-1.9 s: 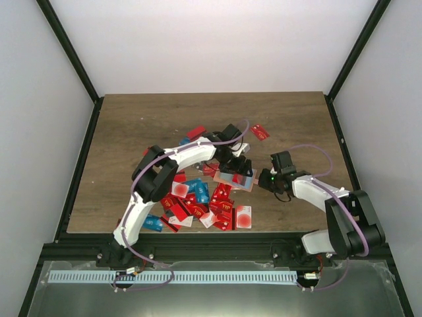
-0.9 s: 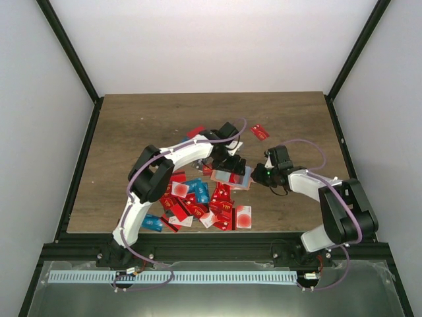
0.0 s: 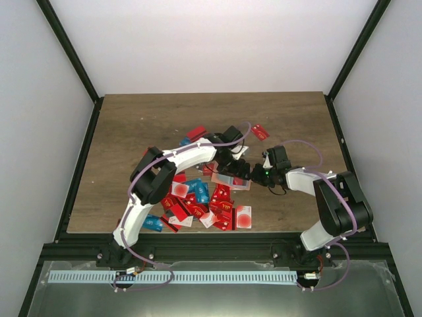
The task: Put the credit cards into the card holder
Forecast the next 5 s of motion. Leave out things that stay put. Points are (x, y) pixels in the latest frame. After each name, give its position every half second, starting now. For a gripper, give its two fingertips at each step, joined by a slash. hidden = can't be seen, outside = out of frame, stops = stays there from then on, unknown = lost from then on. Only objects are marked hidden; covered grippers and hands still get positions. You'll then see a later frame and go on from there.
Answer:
robot's left gripper: (234, 175)/(248, 178) (233, 171)/(243, 174) (235, 172)/(235, 172) (234, 177)/(234, 177) (234, 177)/(234, 177) (235, 177)/(235, 177) (235, 177)/(235, 177) (235, 177)/(235, 177) (235, 177)/(235, 177) (236, 177)/(236, 177) (237, 173)/(237, 173)
robot's right gripper: (250, 176)/(252, 177) (250, 173)/(253, 175) (245, 173)/(249, 174) (244, 173)/(248, 175) (244, 172)/(249, 175) (245, 173)/(251, 176) (244, 172)/(249, 175) (245, 172)/(251, 175) (245, 173)/(250, 176) (243, 174)/(248, 176) (241, 172)/(246, 175)

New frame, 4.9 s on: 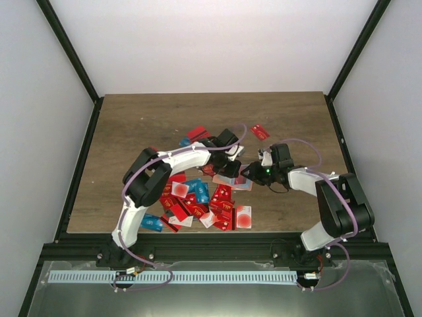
red card with dark stripe: (241, 175) (232, 174) (224, 173) stops
robot's left gripper: (237, 175)/(237, 175) (220, 163)/(221, 163) (199, 164)/(206, 165) (170, 158)/(192, 157) (180, 197)/(195, 197) (184, 217)/(197, 217) (191, 217)/(201, 217) (194, 218)/(204, 217) (203, 226)/(212, 227) (201, 230)/(210, 231) (198, 225)/(207, 226)
robot's right gripper: (242, 173)/(246, 175) (233, 169)/(238, 171) (218, 164)/(225, 166) (231, 171)/(240, 173) (236, 199)/(245, 202) (216, 212)/(224, 212) (208, 215)/(218, 214) (203, 218)/(211, 218) (205, 241)/(213, 241) (208, 236)/(218, 236) (214, 235)/(224, 236)

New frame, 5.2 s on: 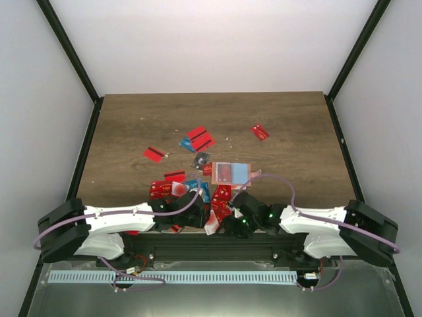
white card with red circle: (211, 223) (211, 225) (210, 225) (210, 224) (209, 223) (208, 223) (207, 226) (205, 233) (207, 234) (211, 236) (215, 238)
robot's left gripper: (200, 217)/(209, 218) (196, 222)/(205, 223) (200, 223)/(207, 224) (201, 229)/(209, 230) (195, 230)/(204, 231) (191, 240)/(201, 240) (191, 240)/(201, 240) (195, 237)/(204, 236) (201, 234)/(203, 234) (199, 238)/(209, 236) (212, 239)/(213, 239)
robot's right gripper: (216, 233)/(225, 234) (213, 218)/(222, 218) (207, 221)/(215, 221) (209, 229)/(217, 230) (213, 229)/(221, 230) (207, 209)/(215, 209) (203, 211)/(210, 210) (199, 221)/(206, 219) (199, 221)/(206, 220) (201, 222)/(208, 221) (202, 223)/(209, 222)

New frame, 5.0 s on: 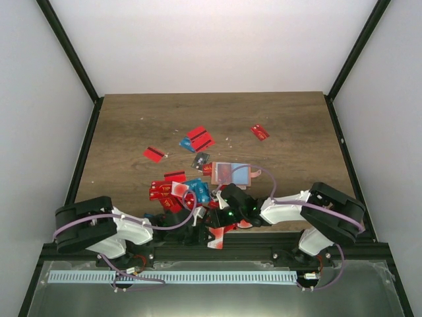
white card with red circle: (216, 238) (218, 223) (218, 192) (227, 172) (231, 170) (233, 169) (234, 168) (235, 170) (235, 171) (237, 172) (239, 172)
robot's left gripper: (214, 239)/(214, 239) (217, 226)/(217, 226) (218, 194)/(218, 194) (229, 173)/(229, 173) (231, 170)/(231, 170) (232, 169)/(232, 169) (235, 169)/(235, 169) (235, 171)/(235, 171) (235, 172)/(236, 172) stops
robot's right gripper: (203, 223)/(209, 222) (218, 196)/(226, 195) (237, 171)/(245, 173) (241, 173)/(248, 176) (244, 173)/(249, 176) (244, 177)/(249, 179) (243, 178)/(247, 180) (244, 178)/(249, 180) (250, 176)/(252, 177) stops

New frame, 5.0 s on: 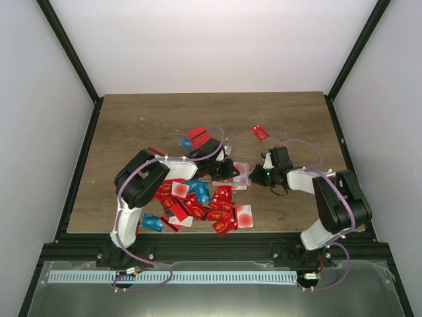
pink card holder with clear sleeves: (231, 174) (231, 174) (229, 174) (227, 174) (225, 174) stops
red card with dark stripe: (224, 172) hidden hidden (219, 173) (217, 173) stops
white card with red circle: (239, 172) (240, 173) (238, 173) (235, 174) stops
robot's left gripper: (238, 174)/(238, 174) (238, 174)/(241, 173) (236, 174)/(243, 171) (229, 174)/(242, 172) (225, 175)/(241, 175) (221, 174)/(240, 175) (225, 171)/(227, 171) (225, 176)/(225, 176) stops
robot's right gripper: (249, 177)/(250, 177) (250, 177)/(250, 177) (249, 179)/(249, 179) (249, 179)/(249, 179) (249, 178)/(249, 178) (248, 177)/(248, 177) (241, 173)/(243, 174) (240, 173)/(241, 174) (238, 172)/(242, 174) stops

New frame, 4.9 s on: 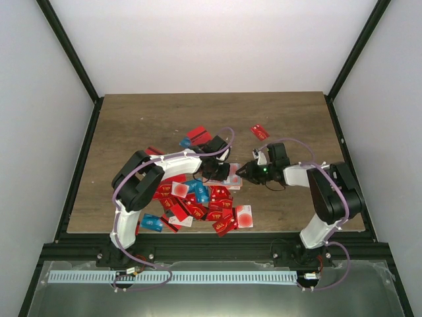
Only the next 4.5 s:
pink card holder with clear sleeves: (222, 174) (222, 174) (222, 174) (222, 174) (221, 174) (216, 174) stops
red card with dark stripe: (214, 173) (214, 173) (214, 173) (214, 173) (213, 173) (208, 173) stops
white card with red circle: (231, 174) (231, 174) (231, 174) (231, 172) (221, 172) (208, 172) (204, 173) stops
robot's left gripper: (225, 177)/(225, 177) (225, 177)/(225, 177) (225, 177)/(225, 177) (224, 176)/(224, 176) (215, 170)/(215, 170) (198, 176)/(199, 176) (190, 183)/(192, 184) (186, 199)/(191, 199) (202, 212)/(208, 213) (204, 226)/(213, 228)
robot's right gripper: (236, 173)/(240, 175) (235, 173)/(239, 175) (233, 173)/(237, 176) (230, 173)/(234, 175) (224, 171)/(228, 173) (202, 169)/(206, 171) (206, 166)/(212, 167) (226, 184)/(235, 186) (239, 202)/(250, 204) (231, 207)/(240, 209)

